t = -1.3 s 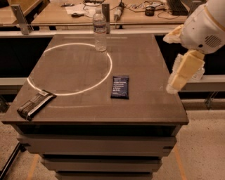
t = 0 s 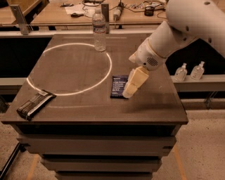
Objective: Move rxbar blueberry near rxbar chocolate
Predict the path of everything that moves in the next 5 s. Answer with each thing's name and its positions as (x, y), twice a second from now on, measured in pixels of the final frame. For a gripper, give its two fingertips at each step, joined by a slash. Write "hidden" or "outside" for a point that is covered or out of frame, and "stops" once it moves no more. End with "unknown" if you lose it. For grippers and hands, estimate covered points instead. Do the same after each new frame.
dark blue RXBAR blueberry bar: (120, 87) (120, 87) (120, 87) (120, 88) (120, 90) (119, 89) (120, 89) (135, 97) (150, 105) stops
robot gripper with yellow fingers: (126, 96)/(129, 59) (120, 99)/(124, 62) (115, 101)/(118, 67) (112, 101)/(113, 73) (110, 100)/(110, 79) (110, 97)/(109, 80) (111, 96)/(109, 78) (99, 86)/(98, 76) (88, 76)/(86, 73) (107, 77)/(105, 75) (129, 86)/(126, 65)

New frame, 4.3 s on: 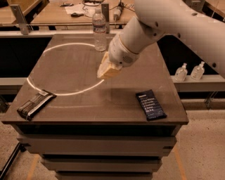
robot gripper with yellow fingers: (100, 77)/(98, 75) (122, 82)/(119, 70) (144, 96)/(140, 56) (163, 100)/(153, 57) (169, 108)/(154, 63) (168, 117)/(149, 71) (168, 126)/(143, 78) (163, 125)/(142, 84) (158, 123)/(141, 90) (155, 121)/(141, 95) (154, 120)/(142, 98)

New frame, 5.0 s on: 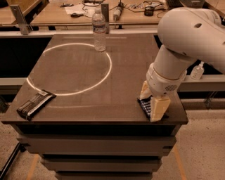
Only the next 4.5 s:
dark blue RXBAR blueberry bar: (153, 108) (152, 100) (148, 92) (132, 85) (111, 82) (90, 80) (75, 81) (68, 84) (65, 86) (63, 88)
robot gripper with yellow fingers: (154, 120)/(142, 98) (152, 112)/(140, 90) (149, 104)/(137, 82) (132, 97)/(121, 75) (111, 94)/(100, 72) (91, 91)/(80, 70) (75, 92)/(64, 71) (68, 95)/(58, 75) (65, 97)/(55, 77) (63, 99)/(53, 79)

